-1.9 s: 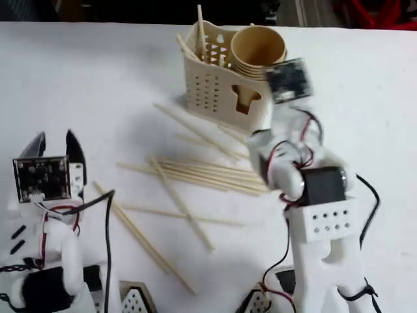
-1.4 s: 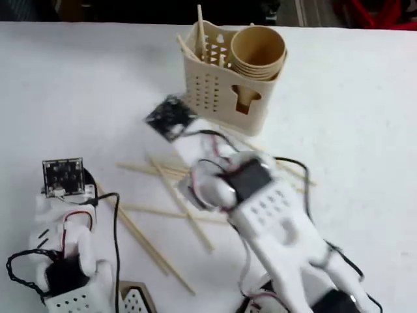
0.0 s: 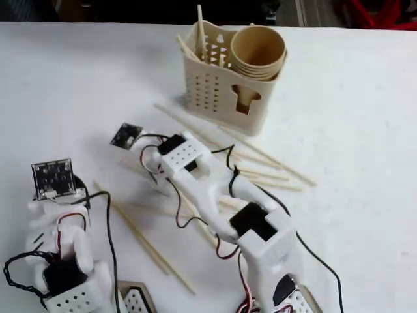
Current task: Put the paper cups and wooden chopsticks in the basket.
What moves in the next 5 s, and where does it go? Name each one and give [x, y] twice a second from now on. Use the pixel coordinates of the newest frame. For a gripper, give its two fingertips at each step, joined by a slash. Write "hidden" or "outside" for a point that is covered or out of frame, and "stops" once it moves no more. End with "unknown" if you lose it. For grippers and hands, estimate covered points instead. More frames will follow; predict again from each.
wooden chopstick: [172, 182] [177, 181] [177, 167] [143, 88] [181, 58] [209, 43] [212, 48] [209, 56] [207, 60] stops
wooden chopstick: [184, 201] [189, 203] [194, 202] [202, 198] [187, 197] [167, 196] stops
wooden chopstick: [199, 188] [198, 194] [192, 183] stops
wooden chopstick: [214, 181] [210, 189] [202, 183] [163, 117] [191, 76] [214, 55] [215, 51] [212, 54] stops
right gripper: [163, 188]/[175, 171] [169, 180]/[174, 173] [169, 164]/[174, 159] [143, 96]/[149, 92] [169, 26]/[177, 24] [203, 11]/[211, 9] [213, 13]/[223, 11] [216, 40]/[232, 35] [211, 76]/[230, 68] [192, 128]/[209, 117] [173, 180]/[189, 165]

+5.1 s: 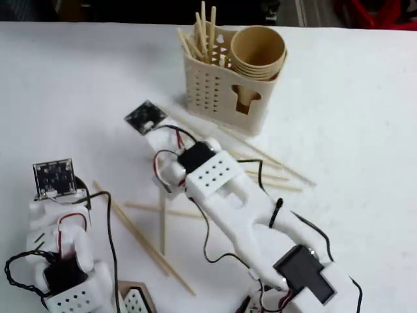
wooden chopstick: [164, 196] [164, 196] [180, 190] [185, 174] [173, 127] [171, 62] [195, 47] [215, 38] [214, 47] [213, 53] [212, 55]
wooden chopstick: [190, 181] [190, 182] [191, 181] [186, 168] [175, 123] [173, 60] [198, 48] [219, 40] [221, 50] [225, 57] [227, 60]
right gripper: [169, 190]/[185, 175] [158, 192]/[175, 176] [169, 183]/[179, 173] [173, 159]/[178, 154] [163, 116]/[169, 112] [160, 46]/[167, 42] [187, 22]/[195, 20] [210, 4]/[219, 2] [210, 13]/[224, 10] [211, 46]/[229, 41] [209, 91]/[226, 82]

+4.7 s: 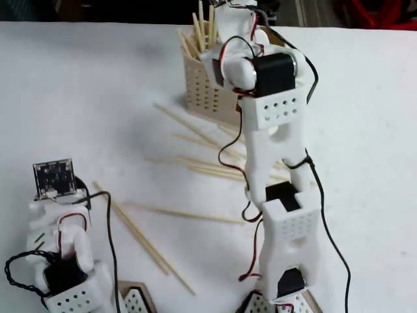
wooden chopstick: [202, 167] [202, 167] [202, 167] [202, 167] [203, 163] [195, 167] [179, 127] [161, 157] stops
wooden chopstick: [233, 168] [233, 168] [233, 168] [233, 171] [228, 171] [218, 177] [199, 140] [186, 82] [208, 64] [212, 59] [210, 65]
wooden chopstick: [245, 179] [245, 179] [245, 179] [245, 179] [244, 180] [242, 187] stops
right gripper: [212, 59]/[231, 53] [207, 112]/[222, 102] [202, 166]/[212, 150] [203, 175]/[211, 159] [204, 167]/[208, 160] [194, 171]/[198, 164] [186, 137]/[190, 131] [167, 65]/[173, 61] [185, 25]/[193, 22] [196, 33]/[208, 29] [201, 63]/[219, 56]

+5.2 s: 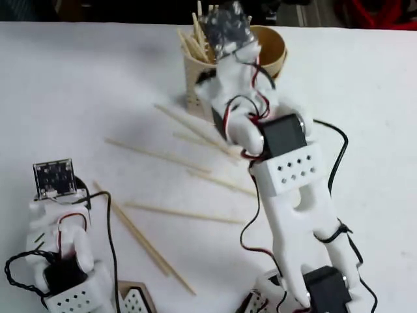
wooden chopstick: [184, 214] [184, 214] [184, 214] [184, 214] [184, 214] [184, 214] [184, 214] [183, 211] [181, 207] [166, 191] [150, 140]
wooden chopstick: [131, 228] [131, 228] [131, 228] [131, 228] [131, 228] [131, 228] [131, 228] [131, 228] [131, 228] [109, 250] [107, 254]
wooden chopstick: [154, 248] [154, 248] [154, 248] [154, 248] [154, 248] [154, 248] [154, 248] [154, 248] [154, 248] [149, 256] [149, 256]
left gripper: [50, 178]/[74, 175] [51, 171]/[80, 173] [74, 163]/[107, 185] [119, 173]/[140, 211] [149, 195]/[156, 234] [162, 201]/[166, 234] [171, 203]/[173, 229] [177, 205]/[179, 222] [182, 206]/[184, 214] [167, 187]/[170, 193] [150, 135]/[154, 140]
right gripper: [203, 75]/[223, 67] [231, 128]/[249, 121] [262, 140]/[280, 138] [273, 139]/[291, 140] [277, 138]/[294, 140] stops

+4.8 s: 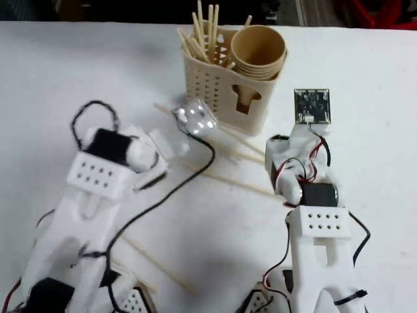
wooden chopstick: [158, 155] [158, 155] [158, 155] [158, 155] [158, 155] [158, 155] [158, 155] [158, 155] [157, 163] [151, 174] [125, 173]
wooden chopstick: [244, 185] [244, 185] [244, 185] [244, 185] [244, 185] [244, 185] [244, 185] [244, 185] [244, 179] [238, 183] [203, 175]
wooden chopstick: [151, 175] [149, 88] [181, 42] [195, 45] [201, 50] stops
left gripper: [152, 170]/[156, 175] [147, 83]/[152, 87] [187, 27]/[194, 29] [197, 27]/[212, 27] [190, 45]/[210, 52] [185, 77]/[202, 90] [189, 109]/[201, 127] [194, 140]/[199, 163] [197, 162]/[199, 177] [196, 176]/[196, 182] [177, 170]/[178, 177]
right gripper: [278, 138]/[295, 140] [278, 138]/[295, 140] [278, 138]/[295, 140] [278, 136]/[295, 138] [280, 135]/[297, 137] [289, 134]/[306, 137] [302, 134]/[318, 138] [314, 134]/[330, 139] [319, 134]/[335, 139] stops

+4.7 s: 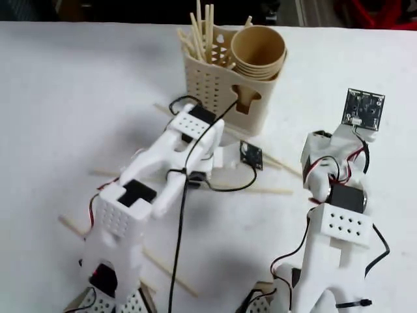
wooden chopstick: [147, 179] [111, 170] [86, 153] hidden hidden hidden hidden hidden [206, 62] stops
wooden chopstick: [235, 188] [181, 166] [188, 121] [194, 82] [201, 45] [209, 27] [218, 39] [221, 56] [222, 63] stops
left gripper: [194, 181]/[194, 186] [166, 164]/[167, 170] [139, 134]/[141, 141] [157, 86]/[161, 92] [186, 34]/[192, 38] [208, 7]/[215, 9] [219, 16]/[227, 18] [208, 23]/[228, 32] [158, 25]/[182, 37] [79, 23]/[109, 29] [37, 61]/[70, 64]
right gripper: [319, 134]/[335, 139] [322, 135]/[338, 140] [327, 136]/[343, 141] [328, 136]/[343, 141] [326, 136]/[342, 141] [326, 136]/[341, 141] [326, 136]/[341, 141] [326, 136]/[341, 141] [326, 136]/[341, 141] [302, 138]/[320, 139] [256, 164]/[274, 153]

